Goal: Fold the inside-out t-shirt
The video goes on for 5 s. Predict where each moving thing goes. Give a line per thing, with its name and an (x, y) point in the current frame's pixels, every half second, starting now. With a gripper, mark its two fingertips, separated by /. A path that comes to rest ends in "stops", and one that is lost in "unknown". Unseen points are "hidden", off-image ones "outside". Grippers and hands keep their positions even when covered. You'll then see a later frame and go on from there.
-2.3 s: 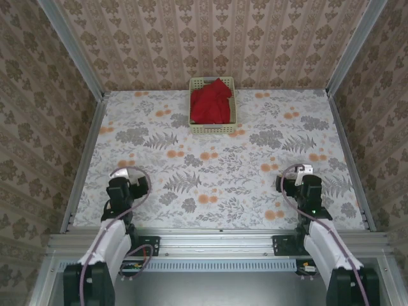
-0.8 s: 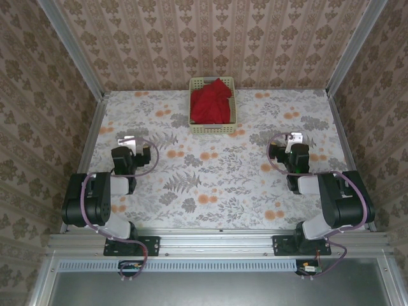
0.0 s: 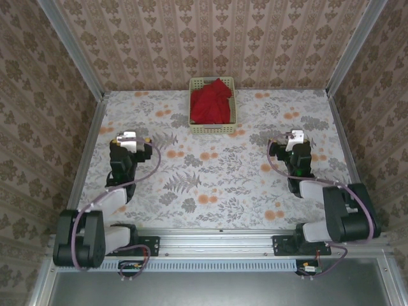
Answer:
green plastic basket: (213, 105) (213, 105) (213, 105) (213, 105) (213, 105) (208, 106) (181, 110) (140, 115) (132, 117) stops
red t-shirt: (211, 103) (211, 103) (211, 103) (211, 103) (211, 103) (206, 104) (182, 108) (142, 114) (129, 109) (144, 80) (223, 108)
robot's left gripper: (121, 139)/(145, 139) (113, 140)/(135, 130) (142, 133)/(162, 124) (191, 107)/(211, 106) (198, 108)/(217, 109) (204, 114)/(210, 113) (177, 119)/(179, 119) (131, 125)/(133, 124) (114, 99)/(115, 99) (147, 59)/(149, 59) (204, 77)/(206, 78)
robot's right gripper: (274, 139)/(296, 139) (279, 124)/(303, 127) (270, 133)/(290, 140) (259, 140)/(281, 144) (260, 143)/(283, 147) (263, 146)/(285, 150) (266, 148)/(288, 152) (267, 150)/(290, 155) (269, 153)/(291, 158) (269, 153)/(291, 158) (272, 156)/(294, 161)

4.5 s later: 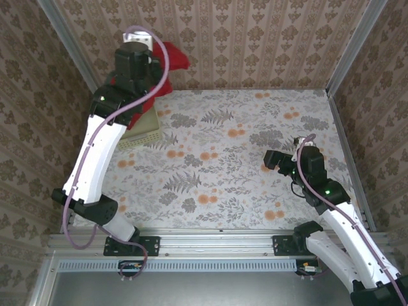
red t-shirt: (144, 80) (223, 108) (215, 161) (208, 161) (208, 161) (210, 158) (220, 162) (233, 168) (243, 167) stops
robot's left gripper: (146, 60)/(148, 60) (203, 76)/(206, 77) (187, 149)/(193, 149) (166, 151)/(181, 149) (167, 167)/(183, 167) (179, 172)/(196, 174) (164, 159)/(170, 159) (195, 167)/(212, 175) (202, 169)/(204, 169) (194, 149)/(195, 149) (178, 154)/(195, 159)
robot's right gripper: (269, 153)/(291, 158) (272, 156)/(294, 161) (264, 164)/(286, 168) (232, 184)/(251, 179) (223, 184)/(232, 181) (242, 169)/(243, 169) (275, 157)/(276, 157) (276, 150)/(277, 150) (286, 147)/(287, 147) (312, 141)/(313, 141) (284, 142)/(285, 142)

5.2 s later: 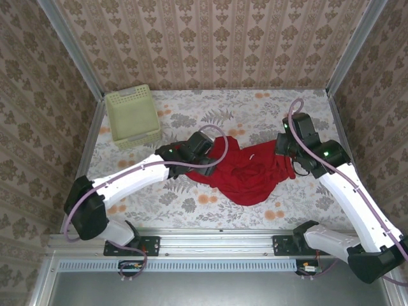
red t-shirt: (240, 168) (238, 168) (238, 169) (239, 167) (245, 162) (261, 155) (251, 158) (227, 163) (228, 159) (231, 147) (231, 149)
robot's left gripper: (193, 154)/(211, 163) (205, 160)/(218, 168) (213, 154)/(219, 158) (218, 159)/(218, 159) (195, 122)/(195, 122) (171, 111)/(171, 111) (176, 83)/(176, 83) (183, 109)/(183, 109) (189, 104)/(189, 104) (180, 100)/(191, 98) (180, 117)/(195, 117)
robot's right gripper: (284, 140)/(285, 140) (288, 145)/(288, 145) (288, 149)/(288, 149) (290, 149)/(291, 149) (309, 134)/(310, 134) (371, 122)/(372, 122) (347, 94)/(348, 94) (284, 109)/(284, 110) (277, 99)/(277, 99) (270, 89)/(283, 92) (267, 124)/(284, 127)

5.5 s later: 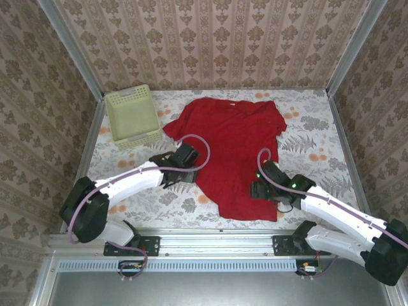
robot's left gripper: (178, 169)/(192, 172) (192, 175)/(207, 179) (202, 179)/(207, 180) (203, 156)/(204, 156) (187, 170)/(200, 172) (199, 172)/(199, 172) (193, 141)/(193, 141) (183, 140)/(191, 142) (213, 168)/(226, 179) (219, 177)/(228, 186) (222, 180)/(224, 181)
robot's right gripper: (255, 189)/(271, 189) (263, 201)/(278, 203) (266, 199)/(267, 199) (274, 173)/(275, 173) (276, 172)/(276, 172) (278, 170)/(279, 170) (284, 162)/(284, 162) (274, 157)/(274, 157) (273, 151)/(286, 156) (281, 160)/(296, 167) (280, 168)/(296, 175)

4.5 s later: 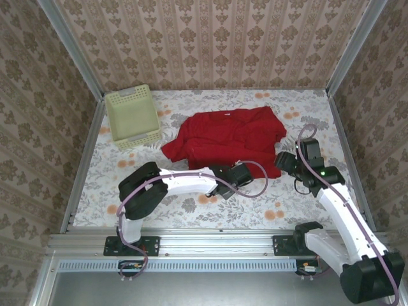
robot's left gripper: (219, 177)/(228, 187) (222, 179)/(224, 181) (225, 175)/(226, 177) (223, 175)/(224, 177) (223, 177)/(224, 177) (224, 171)/(224, 171) (221, 162)/(223, 163) (207, 180)/(219, 193) (209, 180)/(217, 189) (214, 182)/(214, 182) (214, 160)/(214, 160)
robot's right gripper: (280, 159)/(296, 166) (280, 168)/(296, 175) (278, 171)/(294, 178) (277, 171)/(293, 178) (276, 171)/(292, 178) (273, 174)/(289, 180) (253, 175)/(267, 177) (256, 174)/(272, 176) (257, 175)/(273, 177) (258, 175)/(273, 177) (238, 179)/(252, 177)

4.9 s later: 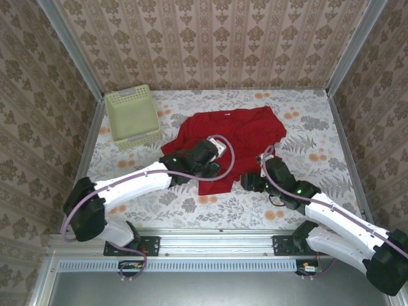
red t-shirt: (229, 146) (230, 144) (231, 143) (229, 138) (225, 137) (224, 139) (223, 140) (224, 140) (226, 135) (224, 131) (225, 135)
robot's left gripper: (214, 164)/(214, 164) (214, 151)/(214, 151) (217, 143)/(217, 143) (209, 129)/(209, 129) (222, 125)/(222, 125) (211, 122)/(214, 124) (194, 156)/(211, 165) (197, 143)/(203, 144) (210, 118)/(210, 118) (228, 128)/(228, 128) (234, 131)/(234, 131)
robot's right gripper: (243, 177)/(258, 176) (221, 180)/(233, 175) (218, 169)/(229, 163) (217, 145)/(230, 141) (208, 139)/(225, 134) (219, 143)/(237, 139) (215, 143)/(233, 141) (215, 146)/(233, 144) (216, 146)/(234, 144) (216, 132)/(237, 130) (221, 136)/(241, 133)

